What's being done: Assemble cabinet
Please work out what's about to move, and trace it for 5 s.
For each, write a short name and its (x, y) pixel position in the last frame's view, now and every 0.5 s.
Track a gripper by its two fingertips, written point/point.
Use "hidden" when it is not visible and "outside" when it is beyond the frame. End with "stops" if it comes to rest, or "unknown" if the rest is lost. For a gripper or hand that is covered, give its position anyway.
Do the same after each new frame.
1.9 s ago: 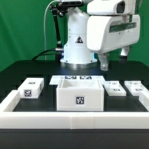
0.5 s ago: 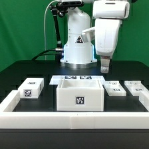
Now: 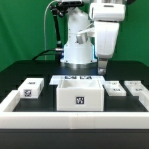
white cabinet body: (80, 94) (80, 94) (80, 94) (80, 94) (80, 94) (80, 93) (77, 91) (80, 92) (84, 94) (89, 96) (102, 99)
gripper: (102, 73)/(101, 66) (98, 74)/(97, 67) (89, 77)/(89, 70) (90, 82)/(90, 74) (89, 88)/(89, 79) (89, 87)/(89, 80) (89, 84)/(89, 83) (89, 84)/(89, 84) (94, 88)/(94, 88) (96, 89)/(96, 88) (103, 91)/(103, 91)

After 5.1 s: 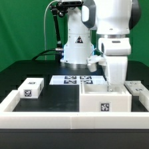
white cabinet body: (105, 100) (120, 100) (126, 101) stops
gripper: (107, 92)/(107, 91) (125, 94)/(125, 93) (131, 94)/(131, 94) (132, 96)/(129, 92) (134, 99)/(127, 90) (135, 91)/(128, 83) (137, 72)/(131, 67) (138, 75)/(133, 70) (141, 82)/(136, 76) (139, 88)/(134, 81) (136, 86)/(135, 85)

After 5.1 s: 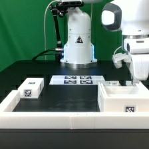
white cabinet door panel: (137, 88) (138, 87) (131, 77) (129, 77) (127, 78) (128, 80) (128, 81) (130, 84) (132, 88) (132, 90) (133, 91)
gripper: (136, 86)/(135, 85) (136, 84)/(135, 84) (131, 74)/(131, 73) (123, 75)/(123, 74) (126, 75)/(126, 74) (127, 76)/(126, 76) (127, 78)/(127, 78) (128, 80)/(128, 79) (129, 83)/(129, 82) (130, 86)/(130, 85) (131, 87)/(131, 87)

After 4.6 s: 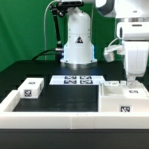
gripper: (130, 86)/(130, 85) (131, 87)/(130, 87) (131, 89)/(129, 85) (132, 92)/(128, 83) (132, 92)/(129, 83) (125, 72)/(122, 66) (122, 71)/(119, 65) (120, 75)/(117, 70) (119, 81)/(116, 74) (116, 88)/(114, 80) (115, 88)/(113, 83)

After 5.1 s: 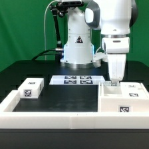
white cabinet body: (123, 102) (123, 102) (123, 102) (123, 102) (123, 102) (124, 102) (125, 102) (126, 103) (128, 103) stops
white cabinet door panel: (133, 92) (133, 92) (133, 92) (133, 92) (133, 92) (134, 92) (134, 92) (136, 92) (138, 93) stops
white cabinet door panel: (115, 88) (114, 89) (114, 89) (114, 81) (110, 79) (110, 78) (111, 79) (111, 81) (111, 81) (110, 82) (112, 84)
gripper: (114, 87)/(113, 83) (114, 86)/(114, 85) (114, 86)/(114, 85) (114, 77)/(114, 76) (111, 73)/(111, 72) (110, 73)/(110, 73) (111, 75)/(111, 75) (111, 76)/(111, 75) (110, 77)/(110, 76) (110, 77)/(109, 77) (111, 80)/(110, 79)

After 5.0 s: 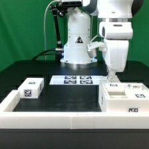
white cabinet door panel: (112, 84) (115, 89) (117, 92) (117, 92) stops
gripper: (111, 80)/(110, 79) (110, 81)/(110, 80) (115, 89)/(115, 88) (116, 90)/(115, 87) (118, 95)/(112, 85) (118, 95)/(112, 85) (113, 78)/(111, 71) (110, 77)/(114, 70) (106, 77)/(129, 74) (108, 77)/(137, 75) (112, 79)/(141, 79)

